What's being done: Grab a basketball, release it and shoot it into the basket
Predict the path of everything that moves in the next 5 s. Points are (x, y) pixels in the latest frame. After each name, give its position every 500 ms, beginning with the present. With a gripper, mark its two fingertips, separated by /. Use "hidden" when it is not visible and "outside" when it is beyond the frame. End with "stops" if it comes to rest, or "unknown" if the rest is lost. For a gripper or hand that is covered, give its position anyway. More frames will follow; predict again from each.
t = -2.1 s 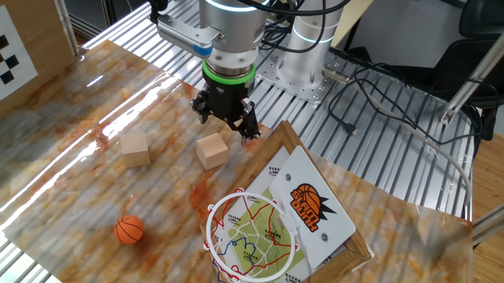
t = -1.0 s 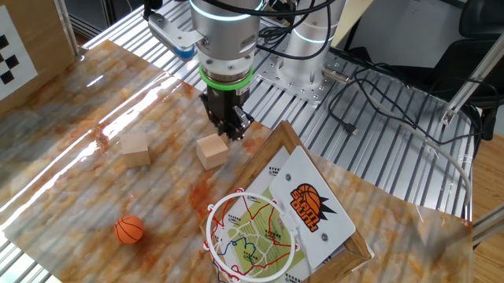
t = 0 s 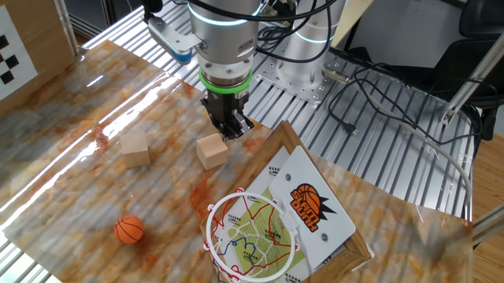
gripper: (227, 140)/(227, 140) (226, 142)/(226, 142) (220, 147)/(220, 147) (215, 157)/(215, 157) (202, 169)/(202, 169) (190, 177)/(190, 177) stops

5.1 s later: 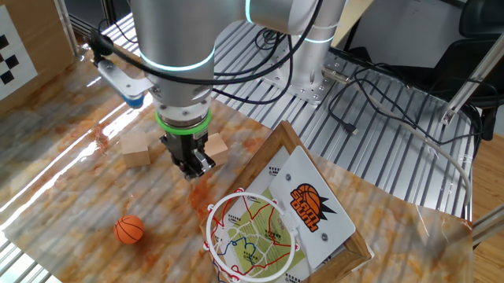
gripper: (189, 179)/(189, 179) (185, 184)/(185, 184) (168, 196)/(168, 196) (159, 206)/(158, 205) (147, 227)/(138, 215) (147, 241)/(124, 214) (141, 242)/(118, 217) (139, 244)/(116, 220) (138, 246)/(116, 223) (138, 246)/(116, 225) (135, 242)/(119, 228)

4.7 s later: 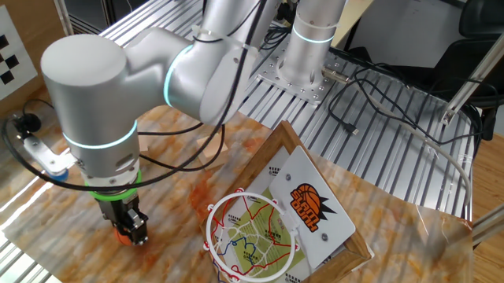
small orange basketball: (129, 231) (127, 229) (129, 225) (140, 212) (151, 201) (172, 181) (183, 171) (183, 172) (184, 170) (185, 170) (190, 171)
gripper: (137, 244)/(118, 226) (135, 242)/(119, 227) (136, 236)/(120, 221) (145, 227)/(129, 209) (163, 209)/(147, 189) (181, 190)/(165, 168) (191, 182)/(174, 159) (190, 183)/(173, 161) (194, 179)/(173, 160) (193, 180)/(171, 162) (208, 181)/(187, 162)

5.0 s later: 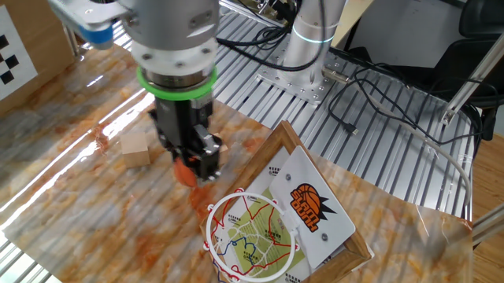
small orange basketball: (190, 171) (216, 174) (236, 194) (250, 213) (251, 220) hidden hidden hidden hidden hidden hidden
gripper: (202, 180)/(182, 161) (226, 184)/(205, 163) (251, 205)/(231, 181) (258, 222)/(239, 197) (260, 237)/(240, 211) (259, 244)/(241, 216) (266, 247)/(236, 203) (269, 231)/(229, 181) (267, 198)/(223, 155) (266, 180)/(218, 140) (263, 172)/(224, 140)

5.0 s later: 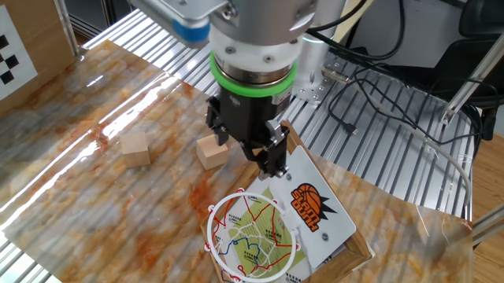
gripper: (266, 171)/(227, 140) (269, 168)/(231, 138) (269, 152)/(229, 126) (261, 160)/(219, 135) (254, 158)/(223, 139) (241, 156)/(230, 150) (236, 153)/(236, 153) (235, 153)/(235, 153) (235, 153)/(235, 153) (235, 141)/(235, 141) (222, 99)/(222, 99)

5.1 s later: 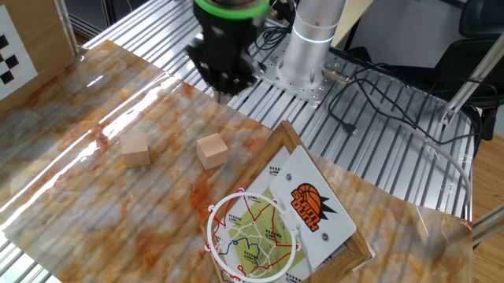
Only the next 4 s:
gripper: (220, 97)/(220, 97) (201, 92)/(201, 92) (194, 99)/(194, 99) (196, 105)/(193, 103) (202, 107)/(189, 101) (208, 110)/(183, 99) (209, 116)/(184, 105) (210, 117)/(186, 107) (205, 114)/(195, 111)

